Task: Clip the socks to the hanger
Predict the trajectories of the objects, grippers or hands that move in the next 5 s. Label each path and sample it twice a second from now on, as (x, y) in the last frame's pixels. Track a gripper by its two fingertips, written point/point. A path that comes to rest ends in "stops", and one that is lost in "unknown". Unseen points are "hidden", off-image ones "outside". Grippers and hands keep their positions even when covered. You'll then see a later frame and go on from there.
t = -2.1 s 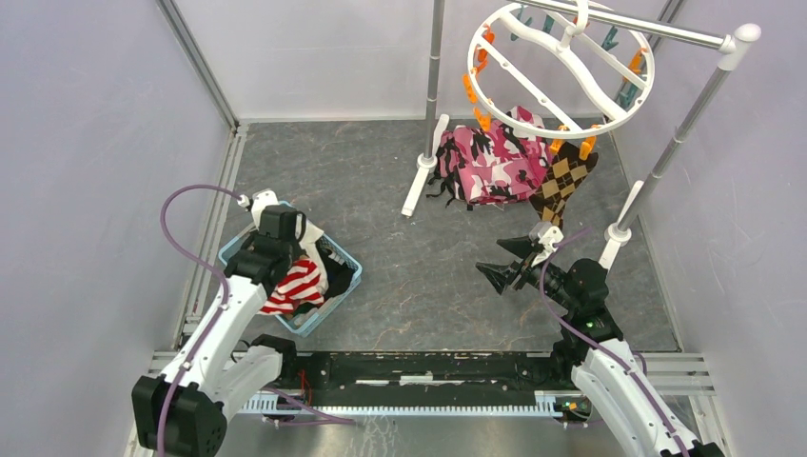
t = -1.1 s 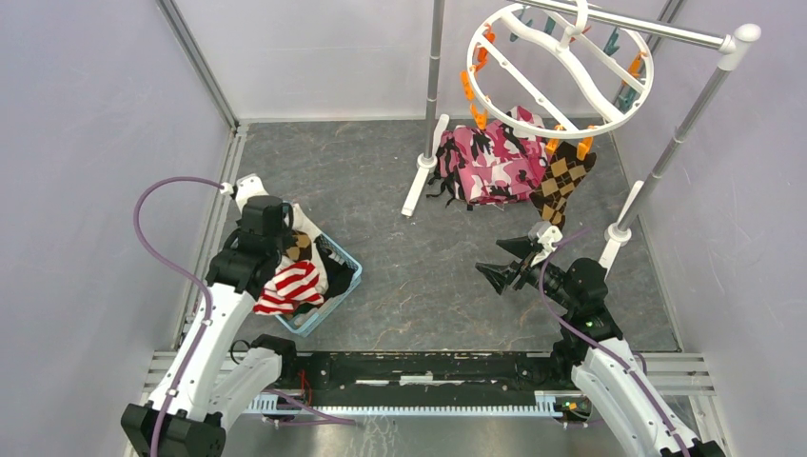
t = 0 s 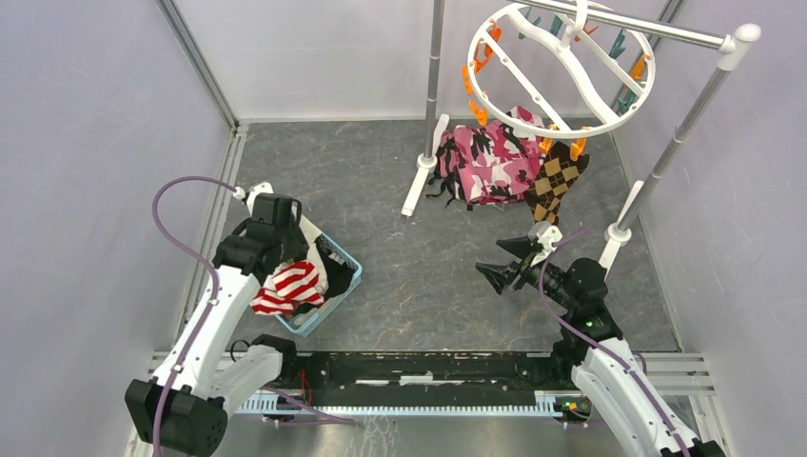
brown argyle sock: hidden hidden hidden (334, 197) (423, 246) (439, 246) (438, 262) (437, 273) (442, 270) (454, 269) (466, 268)
brown argyle sock: (555, 181) (552, 181) (549, 182) (549, 182) (546, 184) (544, 184) (540, 186) stops
robot's left gripper: (282, 250)/(299, 243) (283, 238)/(283, 238) (274, 215)/(274, 215) (331, 170)/(331, 170) (426, 223)/(426, 223) (437, 246)/(437, 246) (437, 251)/(437, 251) (439, 264)/(439, 264) (437, 260)/(437, 260) (431, 236)/(435, 242) (396, 236)/(411, 249)
robot's right gripper: (476, 264)/(495, 242) (476, 264)/(495, 242) (476, 265)/(494, 242) (468, 272)/(484, 245) (454, 277)/(467, 244) (439, 290)/(449, 258) (439, 283)/(451, 252) (439, 283)/(446, 264) (440, 279)/(440, 279) (445, 290)/(445, 290) (454, 275)/(454, 275)

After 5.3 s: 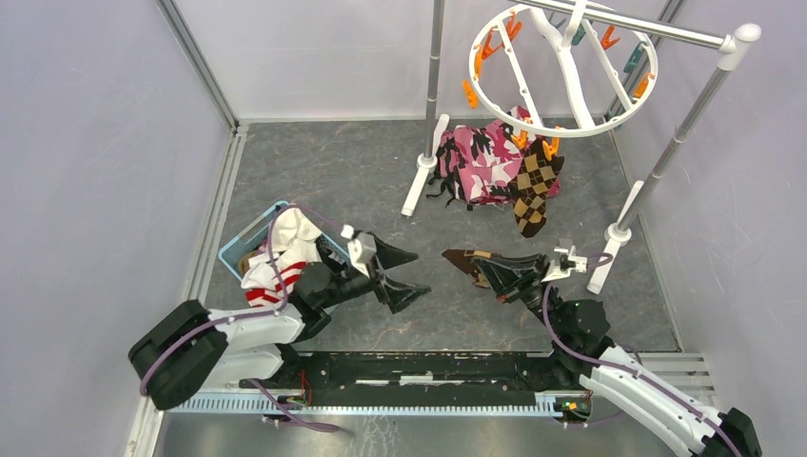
brown argyle sock: (474, 268) (468, 268) (462, 271) (459, 273) (456, 272) (455, 273) (457, 273) (459, 274) (465, 269) (470, 265) (461, 269)
robot's left gripper: (417, 255)/(429, 284) (428, 242)/(441, 279) (440, 247)/(446, 270) (446, 260)/(446, 260) (433, 251)/(433, 251) (442, 261)/(442, 261) (442, 264)/(442, 264) (439, 264)/(441, 271) (410, 242)/(418, 275) (427, 234)/(431, 270) (443, 226)/(446, 254)
robot's right gripper: (473, 255)/(473, 255) (472, 253)/(472, 253) (459, 261)/(459, 261) (456, 265)/(456, 265) (455, 266)/(473, 244) (447, 284)/(463, 250) (447, 270)/(454, 257) (454, 259)/(454, 259) (470, 250)/(470, 250) (473, 250)/(473, 250) (463, 251)/(463, 251)

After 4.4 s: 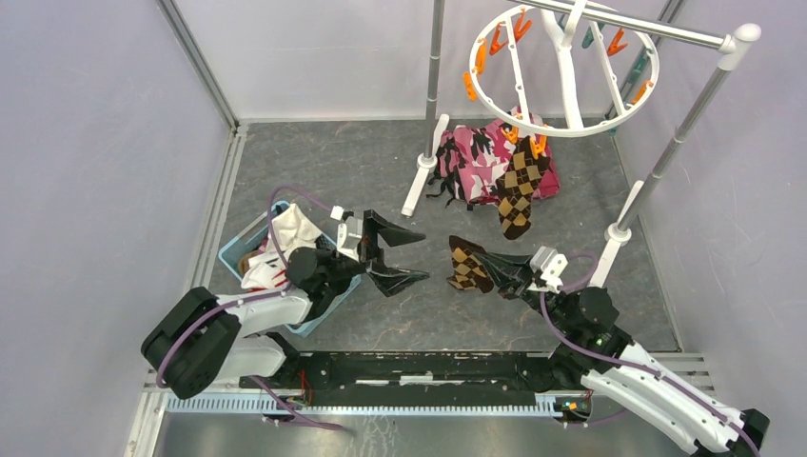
brown argyle sock: (470, 265) (462, 269) (457, 269) (460, 265) (464, 261) (481, 252) (501, 245) (505, 246) (509, 244) (497, 248) (482, 254)
robot's left gripper: (426, 236)/(429, 271) (441, 224)/(444, 254) (451, 242)/(451, 242) (451, 249)/(451, 249) (449, 241)/(449, 247) (450, 194)/(449, 214) (462, 168)/(461, 189) (483, 148)/(478, 174) (470, 148)/(469, 176) (466, 183)/(465, 209) (457, 223)/(455, 254)
robot's right gripper: (474, 249)/(474, 249) (465, 251)/(465, 251) (459, 250)/(459, 250) (458, 253)/(463, 247) (467, 247)/(467, 247) (499, 233)/(499, 233) (520, 226)/(520, 226) (521, 227)/(521, 227) (523, 229)/(523, 229) (505, 234)/(505, 234) (478, 241)/(478, 241)

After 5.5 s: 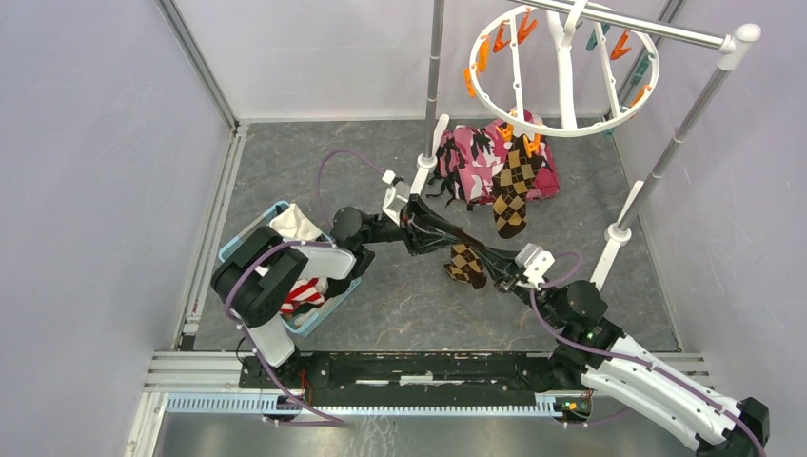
brown argyle sock: (465, 261) (459, 256) (449, 258) (441, 262) (434, 267) stops
brown argyle sock: (514, 186) (517, 186) (516, 186) (515, 186) (514, 186) (515, 186) (515, 186) (518, 184) (530, 183) (543, 184) (544, 182)
robot's left gripper: (463, 230)/(462, 239) (459, 229)/(459, 229) (447, 237)/(447, 237) (440, 246)/(440, 246) (434, 244)/(434, 244) stops
robot's right gripper: (471, 244)/(471, 244) (460, 259)/(466, 249) (479, 240)/(497, 221) (474, 205)/(499, 189) (496, 157)/(526, 145) (486, 161)/(515, 145) (471, 167)/(495, 150) (487, 153)/(514, 138) (490, 143)/(521, 128) (491, 133)/(523, 117) (487, 127)/(515, 110)

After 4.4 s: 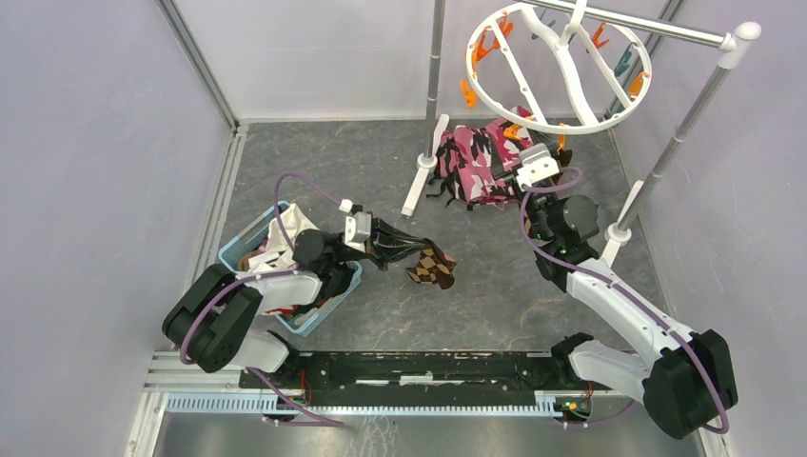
white round clip hanger: (559, 67) (562, 68) (560, 64) (532, 59) stops
brown argyle sock: (542, 184) (545, 182) (537, 184) (542, 174) (541, 176) (540, 178) (540, 178) (544, 170) (556, 163) (564, 145) (571, 136)
robot's right gripper: (491, 133)/(523, 118) (488, 127)/(516, 110) (486, 128)/(513, 112) (491, 124)/(515, 111) (487, 128)/(511, 113) (503, 138)/(535, 121) (526, 148)/(559, 139) (557, 144)/(594, 143) (576, 137)/(597, 138) (590, 113)/(593, 113) (599, 106)/(606, 108)

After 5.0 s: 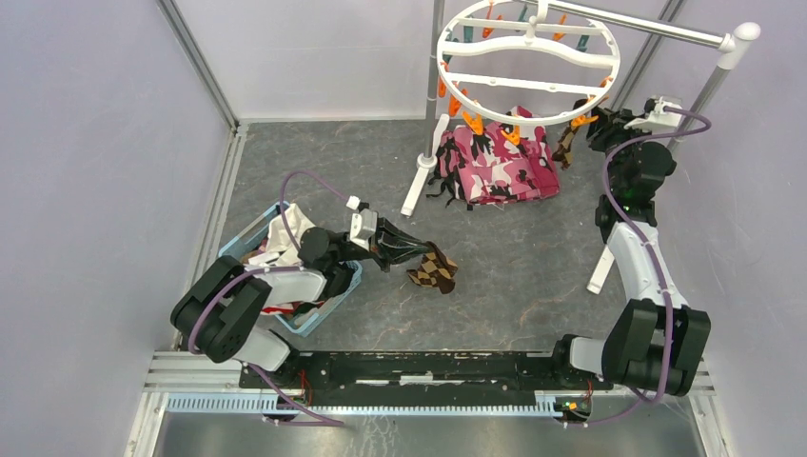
robot's right gripper: (598, 107)/(607, 109) (593, 126)/(610, 129) (573, 155)/(599, 156) (556, 174)/(585, 172) (571, 144)/(603, 144) (576, 143)/(607, 147) (539, 162)/(569, 156) (552, 179)/(584, 178) (561, 163)/(594, 160) (573, 147)/(605, 144) (537, 171)/(564, 163)

